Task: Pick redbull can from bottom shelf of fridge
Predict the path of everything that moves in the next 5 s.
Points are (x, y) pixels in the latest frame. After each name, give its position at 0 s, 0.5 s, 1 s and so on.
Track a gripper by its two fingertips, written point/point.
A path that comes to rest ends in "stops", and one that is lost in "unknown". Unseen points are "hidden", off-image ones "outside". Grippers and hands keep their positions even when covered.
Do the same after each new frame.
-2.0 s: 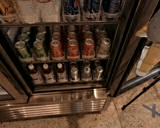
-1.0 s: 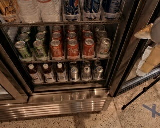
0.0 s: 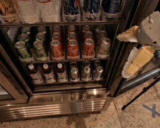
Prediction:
robot gripper: (117, 37)/(124, 77) (114, 44)/(120, 83) (107, 52)/(113, 90) (98, 61)/(104, 98) (91, 69)/(95, 106) (87, 73)/(90, 109) (85, 74)/(88, 110) (88, 83)/(88, 118) (91, 93)/(90, 125) (90, 92)/(88, 123) (89, 91)/(86, 120)

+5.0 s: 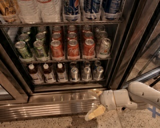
robot gripper: (89, 91)/(86, 120) (89, 92)/(85, 119) (89, 92)/(83, 120) (87, 91)/(79, 118) (87, 89)/(77, 114) (89, 85)/(75, 108) (89, 85)/(74, 106) (95, 84)/(76, 102) (96, 83)/(76, 99) (96, 83)/(75, 98) (98, 81)/(76, 96)

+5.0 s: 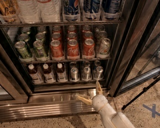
robot gripper: (98, 81)/(76, 96) (101, 79)/(78, 90) (102, 79)/(79, 89) (104, 80)/(80, 88) (105, 80)/(82, 87) (104, 81)/(84, 85) (101, 80)/(87, 83) (103, 79)/(84, 83) (103, 78)/(84, 82) (102, 78)/(85, 82) (101, 79)/(86, 81)

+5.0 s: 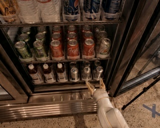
robot gripper: (101, 79)/(86, 81) (104, 75)/(89, 77) (104, 74)/(89, 76) (105, 71)/(89, 73) (104, 71)/(91, 72) (103, 70)/(92, 71) (102, 70)/(94, 71) stops

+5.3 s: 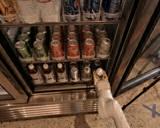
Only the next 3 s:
Red Bull can: (99, 73) (99, 72) (99, 71) (99, 77) (100, 82) (101, 85) (101, 87)
Red Bull can: (96, 66) (97, 67) (97, 68) (97, 70) (98, 72) stops
robot gripper: (104, 71)/(94, 71) (104, 70)/(95, 70) (104, 69)/(95, 70) (105, 75)/(95, 76) (106, 80)/(96, 81) (106, 82)/(96, 84) (106, 84)/(96, 87)

